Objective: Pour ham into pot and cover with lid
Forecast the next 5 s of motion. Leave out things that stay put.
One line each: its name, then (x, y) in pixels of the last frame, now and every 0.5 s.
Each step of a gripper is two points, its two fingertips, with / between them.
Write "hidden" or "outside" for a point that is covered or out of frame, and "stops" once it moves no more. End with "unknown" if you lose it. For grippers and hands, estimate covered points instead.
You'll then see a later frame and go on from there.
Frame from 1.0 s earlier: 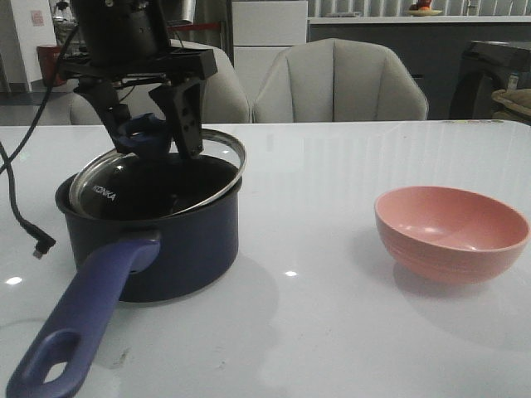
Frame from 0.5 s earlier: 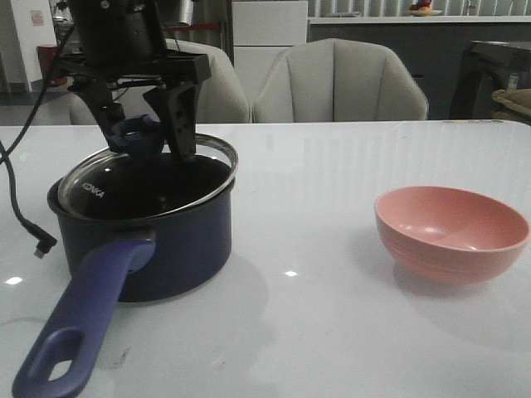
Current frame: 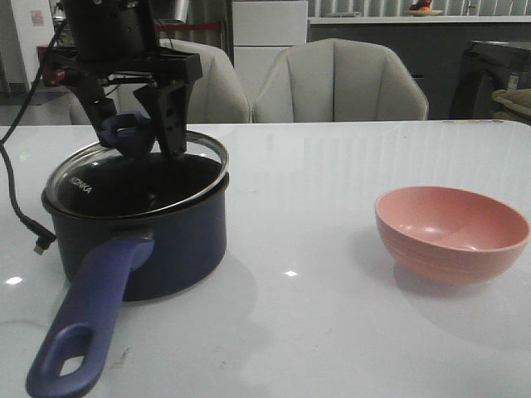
black robot gripper: (108, 144)/(173, 155) (101, 143)/(173, 155) (80, 114)/(133, 123) (50, 73)/(75, 80) outside outside outside outside outside outside outside

